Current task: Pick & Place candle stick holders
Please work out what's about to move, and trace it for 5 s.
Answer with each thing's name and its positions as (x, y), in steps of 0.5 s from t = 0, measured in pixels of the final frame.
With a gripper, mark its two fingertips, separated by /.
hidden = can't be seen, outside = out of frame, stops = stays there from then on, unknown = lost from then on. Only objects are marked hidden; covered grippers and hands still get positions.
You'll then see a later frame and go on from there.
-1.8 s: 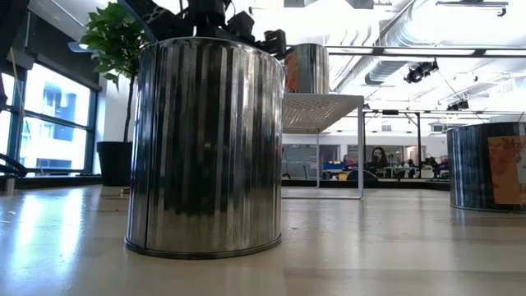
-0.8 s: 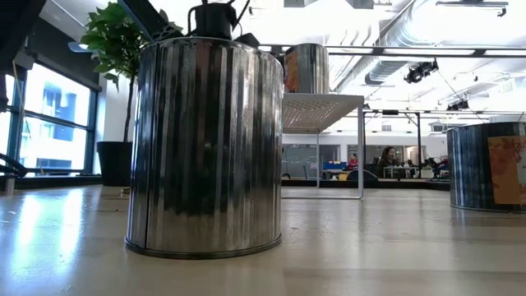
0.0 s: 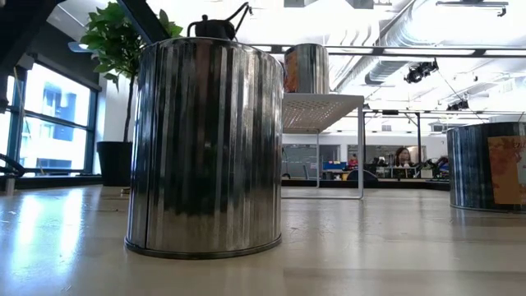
robot's left gripper: (274, 85)/(275, 84) (280, 87)/(282, 86) (281, 88)/(283, 87) (279, 87)/(282, 87) (281, 86)/(284, 85) (284, 85)/(287, 84) (279, 91)/(291, 86) (278, 94)/(295, 89) (269, 72)/(287, 73) (261, 73)/(278, 74) (252, 16)/(266, 9)

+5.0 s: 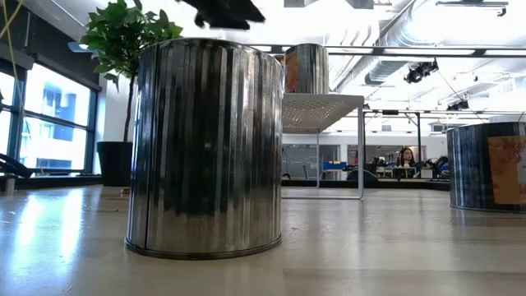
robot's left gripper: (252, 16)/(266, 9) outside (167, 26)/(157, 2) (151, 18)/outside (167, 49)/(156, 2) (185, 31)/outside (193, 20)/outside (200, 48)/outside (205, 67)/(206, 5) (209, 76)/(213, 27) (202, 100)/(205, 57)

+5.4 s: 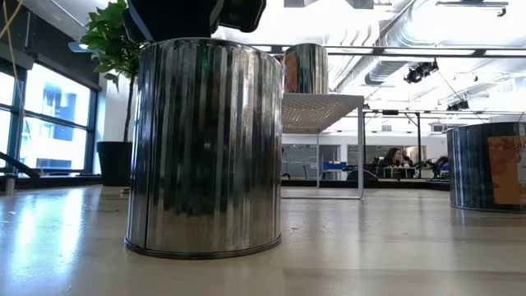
ribbed silver metal can: (208, 148) (192, 150) (201, 63) hidden (235, 12) (241, 28) (254, 55) (262, 73) (262, 77) (262, 79) (261, 81)
robot's left gripper: (201, 104)/(205, 71) (199, 103)/(201, 87) (200, 84)/(200, 84) outside outside (233, 20)/(233, 20) (248, 48)/(248, 48) (256, 64)/(256, 64) stops

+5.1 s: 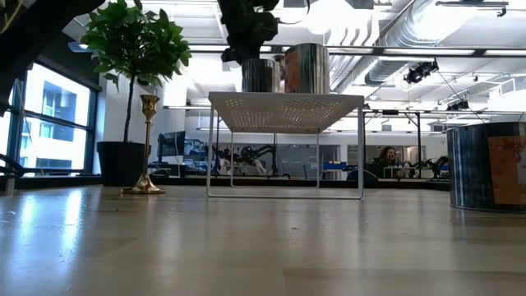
robot's left gripper: (257, 68)/(258, 68) (257, 68)/(258, 68) (259, 67)/(260, 66) (257, 66)/(257, 65) (254, 70)/(259, 64) (252, 41)/(258, 32) outside outside outside (143, 21)/(147, 6) (135, 64)/(136, 59)

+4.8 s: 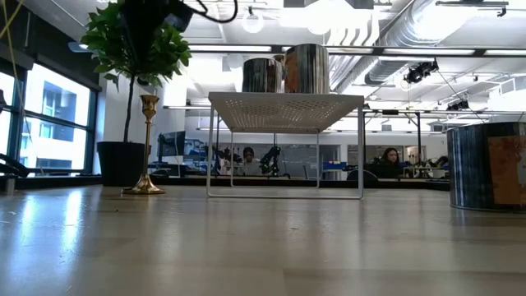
brass candlestick holder: (146, 146) (146, 146) (146, 146) (146, 146) (146, 146) (144, 146) (143, 146) (141, 146) (141, 135) (171, 101) (184, 91)
robot's left gripper: (142, 55)/(144, 49) (148, 70)/(150, 67) (152, 70)/(154, 65) (154, 70)/(158, 66) (157, 80)/(161, 75) (149, 82)/(152, 78) (140, 90)/(142, 87) (140, 89)/(141, 88) (137, 83)/(137, 83) (166, 41)/(166, 41) (178, 28)/(178, 28)

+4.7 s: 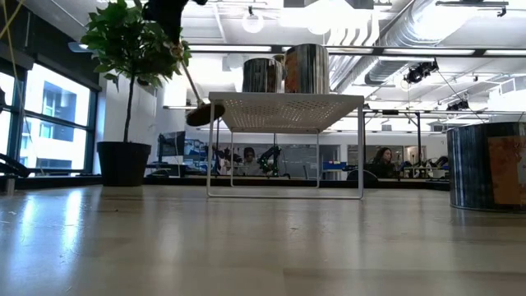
brass candlestick holder: (192, 84) (179, 96) (169, 90) (177, 69) (194, 46) (208, 38) (217, 53) (223, 72) (229, 73) (232, 82) (233, 82)
robot's left gripper: (177, 29)/(177, 29) (175, 31)/(175, 31) (158, 38)/(158, 38) (149, 19)/(149, 19) (164, 3)/(164, 3) outside (203, 16)/(203, 16) (211, 33)/(211, 33) (217, 36)/(217, 36) (221, 47)/(221, 47) (221, 41)/(222, 41)

